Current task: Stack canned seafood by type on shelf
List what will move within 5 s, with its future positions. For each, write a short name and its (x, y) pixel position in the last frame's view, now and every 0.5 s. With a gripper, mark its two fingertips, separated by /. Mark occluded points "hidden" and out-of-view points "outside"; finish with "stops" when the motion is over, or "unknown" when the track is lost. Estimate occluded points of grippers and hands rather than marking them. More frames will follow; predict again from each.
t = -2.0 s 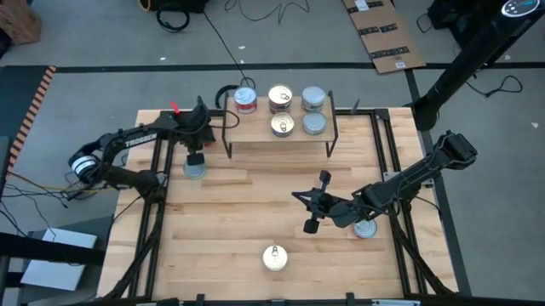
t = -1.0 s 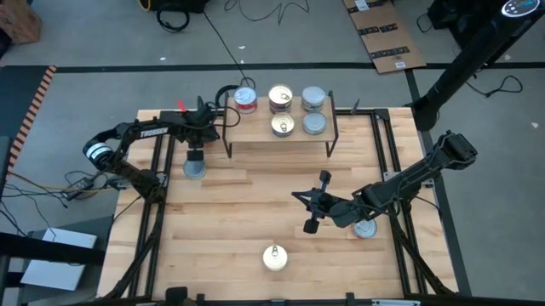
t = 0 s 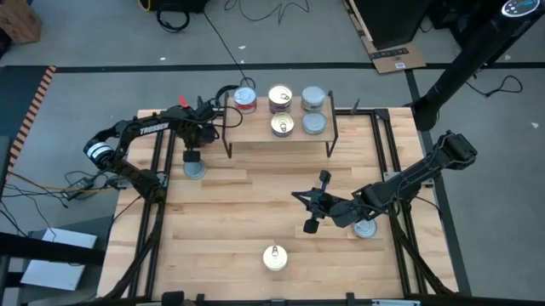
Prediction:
red can with silver lid: hidden hidden hidden hidden hidden hidden hidden (198, 149) (199, 156) (202, 167) (210, 170)
robot's left gripper: (195, 144)/(195, 144) (198, 143)/(198, 147) (198, 142)/(198, 143) (192, 139)/(192, 139) (196, 140)/(196, 143) (193, 138)/(193, 144) (191, 146)/(191, 146) (192, 154)/(192, 154) (192, 161)/(192, 161) (196, 172)/(196, 172) (205, 178)/(205, 178)
robot's right gripper: (292, 194)/(292, 194) (292, 194)/(292, 194) (292, 194)/(292, 194) (291, 194)/(292, 194) (291, 194)/(292, 193) (291, 194)/(291, 193) (291, 194)/(291, 193) (291, 194)/(291, 193) (291, 194)/(291, 193) (290, 200)/(290, 199) (287, 208)/(287, 207)

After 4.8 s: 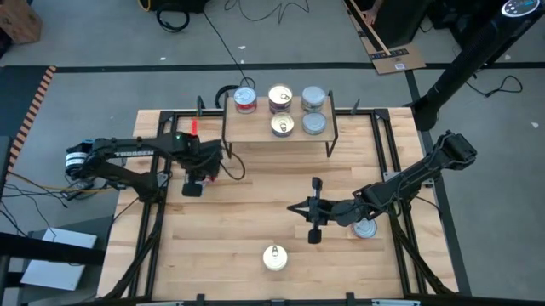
red can with silver lid: (204, 174) (219, 163) (227, 156) hidden hidden (246, 126) stops
robot's left gripper: (204, 177)/(204, 177) (214, 178)/(214, 178) (230, 157)/(230, 157) (236, 138)/(236, 138) (239, 132)/(239, 132) (239, 131)/(239, 133) (244, 128)/(244, 131) (259, 138)/(259, 139) (256, 182)/(256, 182) (250, 213)/(250, 213) (242, 225)/(242, 226)
robot's right gripper: (287, 209)/(287, 208) (287, 207)/(287, 207) (287, 208)/(287, 207) (287, 208)/(287, 207) (287, 208)/(287, 207) (287, 208)/(287, 207) (287, 207)/(288, 206) (287, 203)/(287, 201) (286, 196)/(286, 195) (275, 214)/(275, 213) (276, 225)/(276, 225)

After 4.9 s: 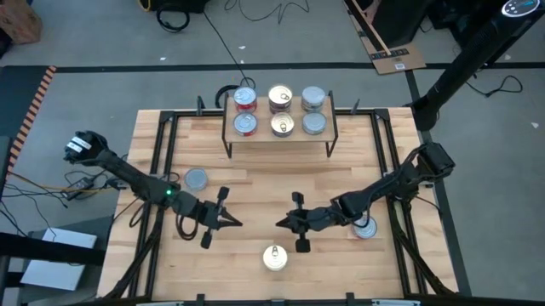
blue can with gold lid: (275, 258) (275, 258) (275, 258) (275, 258) (275, 258) (275, 258) (275, 258) (275, 258) (275, 258) (276, 255) (279, 245)
robot's left gripper: (243, 224)/(242, 224) (240, 226)/(240, 227) (239, 227)/(239, 227) (232, 233)/(232, 234) (222, 236)/(221, 237) stops
robot's right gripper: (276, 225)/(276, 224) (276, 226)/(276, 225) (275, 226)/(275, 225) (275, 226)/(275, 225) (271, 226)/(271, 225) (265, 231)/(265, 231) (265, 240)/(265, 239) (284, 265)/(284, 259) (282, 288)/(279, 274) (277, 267)/(275, 258) (277, 248)/(278, 239)

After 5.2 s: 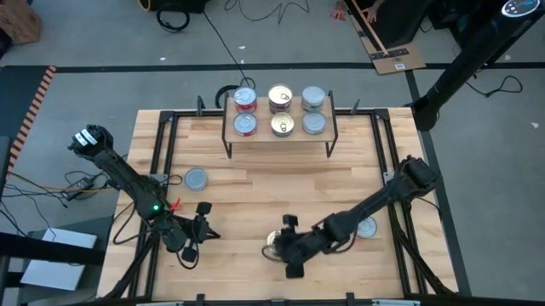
blue can with gold lid: (278, 242) (278, 241) (278, 235) (268, 247) (262, 256) (263, 249) (266, 248) (267, 248) (267, 248) (267, 248) (265, 243)
robot's left gripper: (220, 237)/(220, 237) (220, 237)/(220, 237) (223, 241)/(223, 241) (228, 244)/(228, 244) (234, 246)/(234, 247) (234, 247)/(234, 248) (234, 249)/(234, 249) (247, 236)/(247, 237) (253, 224)/(252, 225) (255, 220)/(255, 220) (260, 223)/(260, 224)
robot's right gripper: (273, 254)/(273, 243) (280, 257)/(280, 248) (280, 251)/(280, 250) (268, 254)/(268, 254) (259, 260)/(259, 260) (260, 252)/(261, 252) (261, 258)/(261, 257) (278, 259)/(278, 259) (271, 271)/(271, 269) (271, 272)/(271, 272) (266, 262)/(266, 262)

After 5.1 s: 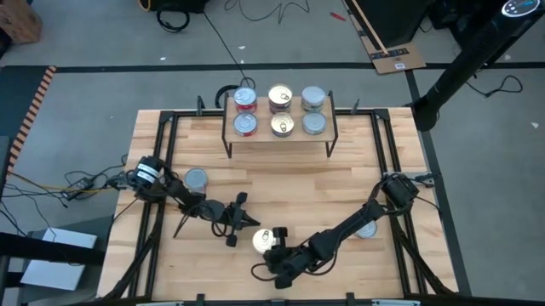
blue can with gold lid: (265, 241) (263, 236) (263, 233) (263, 233) (264, 233) (264, 233) (264, 233) (263, 231) (262, 229) (264, 228) (267, 228)
robot's right gripper: (264, 258)/(264, 257) (259, 244)/(259, 244) (256, 233)/(256, 232) (255, 226)/(255, 225) (261, 230)/(262, 229) (265, 233)/(267, 228) (264, 240)/(269, 223) (264, 238)/(269, 221) (264, 239)/(268, 225) (262, 237)/(267, 224) (265, 234)/(274, 217)

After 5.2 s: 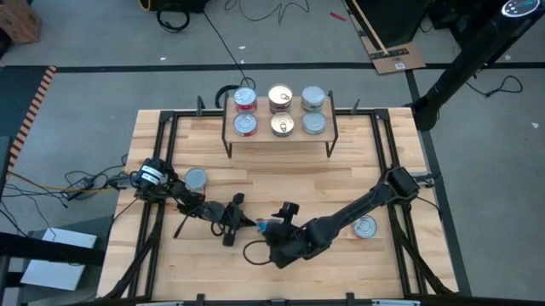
blue can with gold lid: (268, 228) (268, 227) (269, 210) (273, 169) (289, 118) (287, 122) stops
robot's right gripper: (268, 235)/(273, 216) (269, 234)/(271, 216) (268, 232)/(269, 221) (274, 186)/(276, 178) (288, 127)/(288, 120) (287, 129)/(287, 120) (284, 136)/(285, 119) (276, 139)/(277, 122) (277, 175)/(280, 165) (266, 210)/(266, 209) (264, 225)/(264, 224)

